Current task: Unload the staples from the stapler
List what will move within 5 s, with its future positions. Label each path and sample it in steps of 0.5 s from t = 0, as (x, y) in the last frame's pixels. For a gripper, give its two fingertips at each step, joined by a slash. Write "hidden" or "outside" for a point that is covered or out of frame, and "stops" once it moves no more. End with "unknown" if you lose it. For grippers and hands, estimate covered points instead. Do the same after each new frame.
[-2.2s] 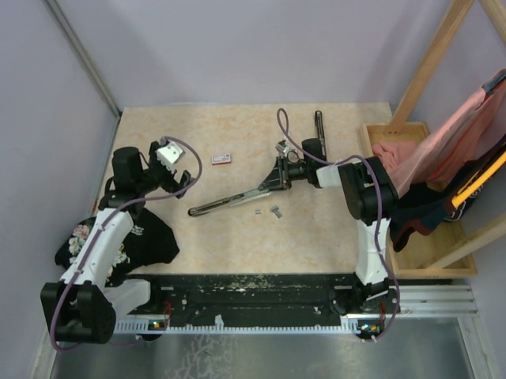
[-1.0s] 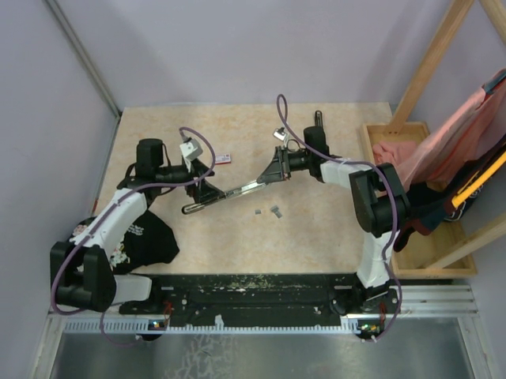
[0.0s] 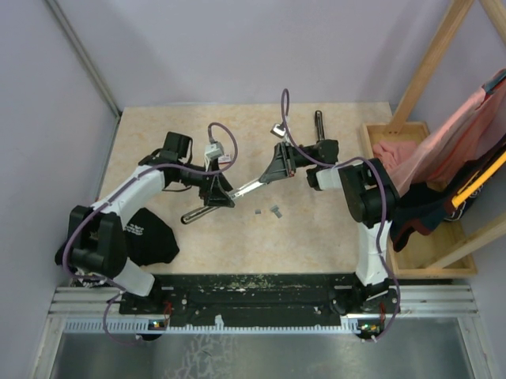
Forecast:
long silver and black stapler: (225, 200) (228, 203) (229, 203) (229, 207) (230, 208) (231, 206) (231, 205) (231, 203) (229, 198) (226, 192) (224, 188)
robot's left gripper: (232, 190)/(234, 203) (238, 199)/(239, 208) (239, 204)/(239, 210) (238, 208)/(238, 214) (238, 211)/(239, 215) (237, 209)/(239, 212) (235, 208)/(239, 212) (236, 205)/(239, 209) (234, 200)/(237, 204) (234, 193)/(237, 198) (231, 189)/(234, 194)
robot's right gripper: (259, 180)/(258, 180) (261, 182)/(260, 182) (261, 183)/(260, 183) (261, 184)/(260, 185) (261, 185)/(260, 185) (261, 183)/(260, 183) (261, 183)/(260, 183) (262, 182)/(261, 183) (262, 174)/(258, 176) (259, 171)/(259, 167) (260, 174)/(261, 168)

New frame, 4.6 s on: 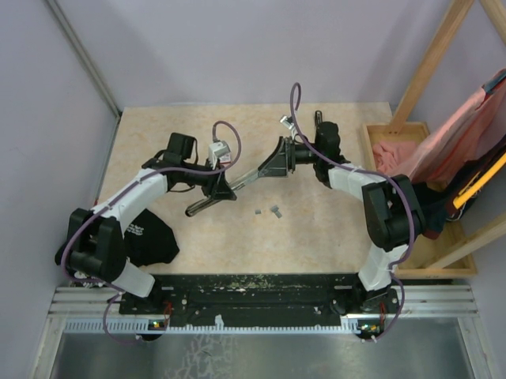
long silver and black stapler: (225, 190) (224, 187) (220, 188) (216, 187) (217, 192) (225, 202) (231, 204) (228, 198) (215, 186) (215, 190) (218, 196)
robot's left gripper: (233, 192)/(236, 197) (230, 189)/(233, 195) (225, 192)/(228, 196) (220, 191)/(224, 196) (223, 191)/(227, 197) (226, 195)/(230, 202) (234, 203)/(236, 211) (232, 194)/(236, 202) (216, 181)/(222, 188) (222, 188)/(225, 195) (225, 193)/(227, 198)
robot's right gripper: (259, 173)/(259, 168) (262, 171)/(263, 166) (270, 160)/(276, 157) (271, 164)/(281, 163) (272, 165)/(284, 164) (276, 163)/(290, 162) (278, 163)/(293, 163) (278, 162)/(294, 162) (278, 163)/(292, 161) (276, 168)/(288, 162) (271, 181)/(279, 161)

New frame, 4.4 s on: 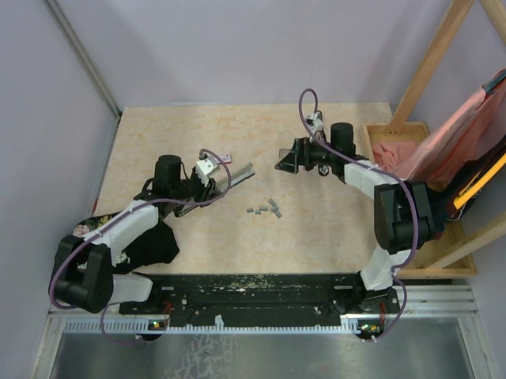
long silver and black stapler: (215, 189) (218, 195) (221, 200) (223, 205) (223, 206) (223, 208) (221, 209) (217, 210) (215, 213) (207, 204) (197, 190)
robot's left gripper: (220, 188)/(224, 194) (224, 192)/(227, 197) (229, 203)/(230, 207) (230, 207)/(230, 210) (230, 209)/(230, 212) (230, 210)/(230, 213) (230, 211)/(230, 214) (222, 209)/(222, 211) (206, 189)/(208, 196) (173, 168)/(182, 176) (153, 168)/(166, 174)
robot's right gripper: (276, 166)/(289, 161) (272, 177)/(281, 160) (266, 200)/(268, 172) (261, 210)/(259, 182) (257, 211)/(254, 186) (254, 213)/(252, 191) (249, 209)/(248, 196) (242, 206)/(241, 196) (237, 218)/(236, 208) (228, 211)/(229, 203) (219, 204)/(224, 197)

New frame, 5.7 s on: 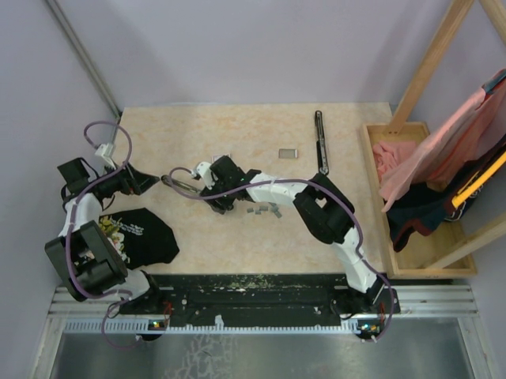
long silver and black stapler: (197, 192) (197, 193) (196, 193) (190, 198) (186, 202) (187, 202) (186, 199) (185, 196) (185, 195) (186, 194) (186, 179)
robot's left gripper: (144, 175)/(158, 178) (149, 179)/(164, 183) (152, 181)/(169, 186) (158, 182)/(176, 188) (167, 192)/(185, 196) (174, 198)/(193, 203) (181, 188)/(193, 191) (180, 176)/(192, 179) (177, 185)/(191, 188) (183, 195)/(190, 196) (183, 182)/(188, 183)
robot's right gripper: (214, 209)/(221, 197) (220, 211)/(227, 197) (222, 218)/(227, 205) (203, 229)/(207, 216) (202, 221)/(207, 207) (239, 179)/(246, 165) (250, 172)/(258, 158) (255, 169)/(263, 155) stops

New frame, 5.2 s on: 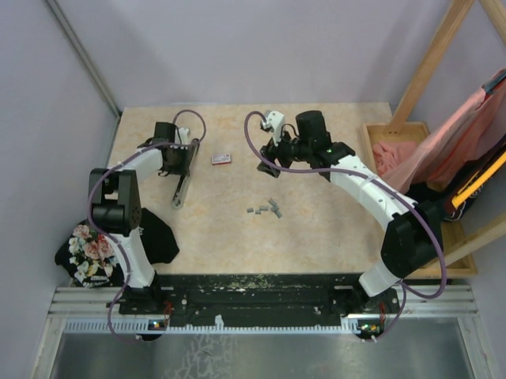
long silver and black stapler: (186, 174) (190, 151) (190, 144) stops
robot's left gripper: (184, 174)/(189, 175) (187, 152)/(192, 152) (187, 145)/(192, 145) (187, 143)/(192, 143) (185, 145)/(196, 144) (167, 132)/(192, 133) (157, 158)/(182, 165) (168, 179)/(189, 190) stops
robot's right gripper: (259, 167)/(268, 152) (262, 164)/(271, 150) (263, 164)/(273, 150) (264, 165)/(273, 150) (262, 166)/(276, 147) (276, 153)/(295, 137) (279, 148)/(299, 139) (275, 143)/(295, 137) (274, 148)/(294, 141) (267, 155)/(284, 147) (264, 168)/(279, 159)

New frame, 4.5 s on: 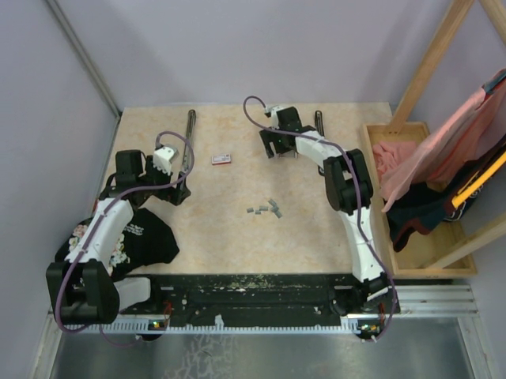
robot's right gripper: (268, 155)/(285, 147) (264, 167)/(279, 159) (263, 152)/(279, 142) (267, 153)/(285, 143) (274, 160)/(293, 152) (272, 173)/(291, 166) (268, 173)/(286, 163) (268, 163)/(286, 152) (274, 196)/(280, 179) (279, 208)/(275, 195) (275, 210)/(270, 200)

